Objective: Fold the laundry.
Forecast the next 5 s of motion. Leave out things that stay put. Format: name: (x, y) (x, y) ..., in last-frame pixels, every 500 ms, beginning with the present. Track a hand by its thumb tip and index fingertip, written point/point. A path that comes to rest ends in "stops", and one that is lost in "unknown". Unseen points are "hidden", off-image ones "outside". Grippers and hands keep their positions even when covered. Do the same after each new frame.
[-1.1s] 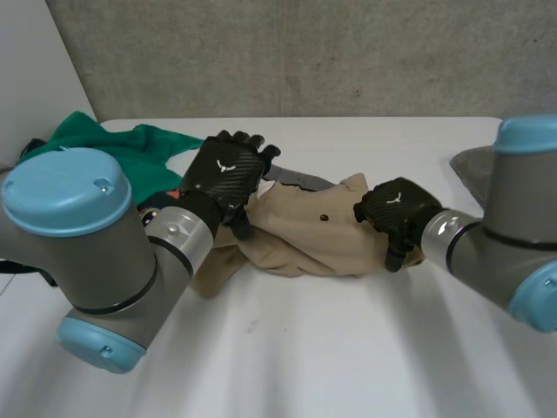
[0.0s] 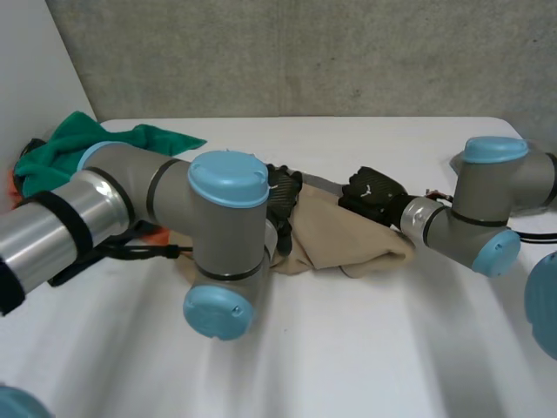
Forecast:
khaki shorts: (290, 229) (276, 235) (252, 239) (258, 241) (260, 199) (257, 128) (279, 171) (278, 212) (291, 239) (304, 267) (314, 254)
left robot hand: (285, 252)/(298, 181) (275, 202)/(284, 151) (214, 171)/(221, 85) (203, 274)/(211, 215) outside outside (195, 31)/(191, 19) (149, 155)/(161, 77) (165, 226)/(180, 167) (181, 296)/(199, 258) (191, 286)/(207, 266)
right robot hand: (355, 212)/(340, 201) (372, 220)/(355, 196) (343, 241)/(332, 214) (333, 228)/(323, 200) (370, 147)/(360, 126) (432, 16)/(422, 5) (383, 90)/(392, 66) (406, 253)/(383, 210) (419, 291)/(397, 259) (432, 329)/(411, 309) (446, 303)/(427, 290)

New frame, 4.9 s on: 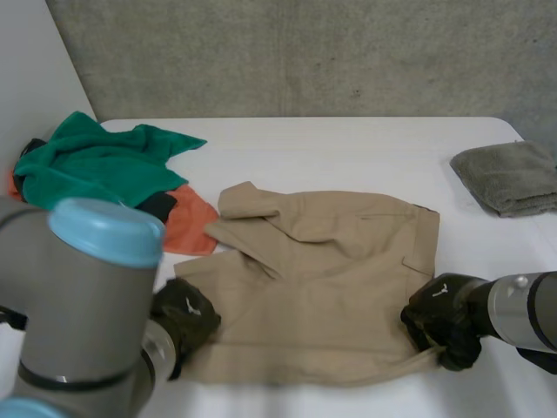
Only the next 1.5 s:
khaki shorts: (314, 289) (313, 114) (308, 141) (335, 227)
left robot hand: (193, 353)/(214, 331) (184, 17)/(181, 4) (208, 149)/(219, 118) (239, 213)/(252, 187)
right robot hand: (442, 360)/(422, 348) (460, 78)/(446, 56) (412, 157)/(399, 133) (442, 240)/(421, 215)

